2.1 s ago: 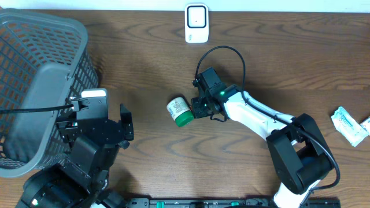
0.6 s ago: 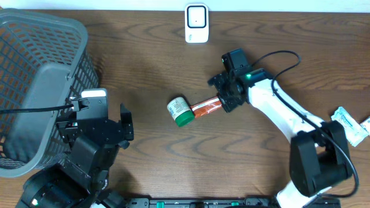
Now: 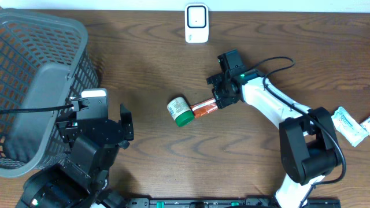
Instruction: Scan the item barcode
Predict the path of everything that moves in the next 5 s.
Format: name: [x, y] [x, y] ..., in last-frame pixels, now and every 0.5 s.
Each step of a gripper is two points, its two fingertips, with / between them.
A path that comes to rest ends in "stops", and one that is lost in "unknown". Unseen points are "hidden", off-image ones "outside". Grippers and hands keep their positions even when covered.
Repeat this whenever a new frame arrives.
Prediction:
red snack bar: [212, 105] [211, 102] [207, 93] [211, 97] [215, 104] [219, 110] [220, 111] [220, 111] [220, 111] [220, 112] [209, 105]
robot's right gripper: [209, 85]/[215, 100] [214, 95]/[219, 107] [213, 86]/[213, 86] [214, 66]/[214, 66] [216, 101]/[223, 104] [217, 99]/[233, 104] [220, 97]/[236, 100] [211, 96]/[224, 98] [212, 102]/[224, 103] [221, 105]/[222, 105] [206, 93]/[206, 93]

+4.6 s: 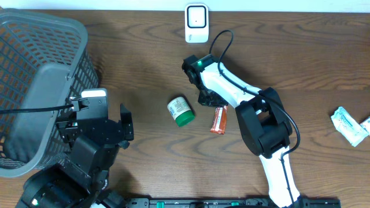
red snack bar: [220, 112] [208, 104] [198, 95] [190, 86] [202, 103] [213, 109] stops
robot's right gripper: [221, 105]/[221, 105] [205, 92]/[205, 92] [200, 83]/[200, 83] [189, 75]/[189, 75] [207, 96]/[207, 96] [213, 98]/[236, 107] [206, 74]/[232, 82] [198, 87]/[218, 92] [202, 93]/[218, 97] [205, 100]/[219, 102] [207, 105]/[217, 107]

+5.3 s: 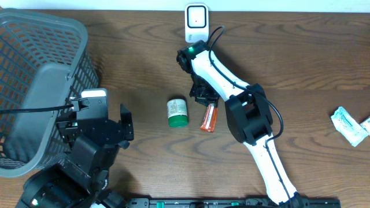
red snack bar: [212, 109] [213, 108] [209, 99] [195, 67] [187, 37] [181, 11] [182, 2] [197, 12] [207, 15] [248, 19] [300, 46]
robot's right gripper: [210, 105]/[217, 106] [214, 103]/[216, 104] [209, 93]/[209, 93] [188, 47]/[188, 47] [194, 26]/[194, 26] outside outside [202, 8]/[202, 8] [215, 5]/[215, 5] [245, 13]/[245, 13] [337, 41]/[337, 41]

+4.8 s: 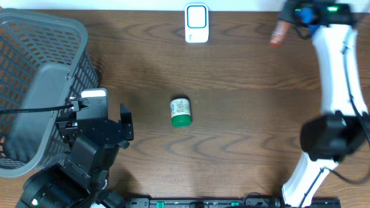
red snack bar: [283, 28] [326, 74] [351, 100] stops
robot's right gripper: [296, 13]/[296, 13] [362, 71]/[362, 71] [365, 96]/[367, 98] [358, 69]/outside [279, 61]/[299, 78] [206, 92]/[231, 102] [175, 112]/[203, 116] [167, 116]/[194, 118] [169, 117]/[194, 119] [178, 113]/[192, 115] [182, 115]/[195, 117]

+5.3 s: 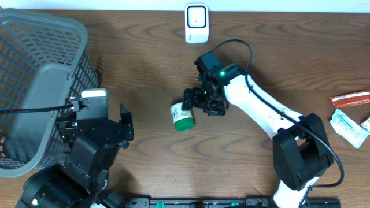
white jar with green lid: [182, 116] [181, 116] [184, 116] [182, 116] [184, 117] [187, 120] [197, 127] [206, 133] [208, 143] [208, 153] [209, 155]
robot's right gripper: [183, 108]/[207, 113] [185, 115]/[210, 111] [172, 122]/[198, 114] [175, 124]/[200, 116] [177, 125]/[195, 120] [182, 130]/[198, 127] [194, 130]/[211, 132] [197, 138]/[214, 143] [201, 148]/[219, 153] [198, 154]/[216, 161] [200, 157]/[221, 165]

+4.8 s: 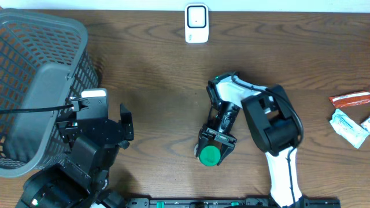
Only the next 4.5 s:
white jar with green lid: [208, 154] [211, 155] [212, 155] [212, 155] [212, 155] [212, 155] [212, 155] [212, 154] [214, 146] [221, 130]
robot's right gripper: [199, 157]/[216, 163] [202, 142]/[227, 151] [200, 104]/[227, 110] [225, 85]/[258, 95] [215, 121]/[245, 130] [208, 132]/[233, 149] [200, 145]/[224, 163] [204, 150]/[220, 162] [206, 137]/[222, 139] [215, 118]/[231, 113]

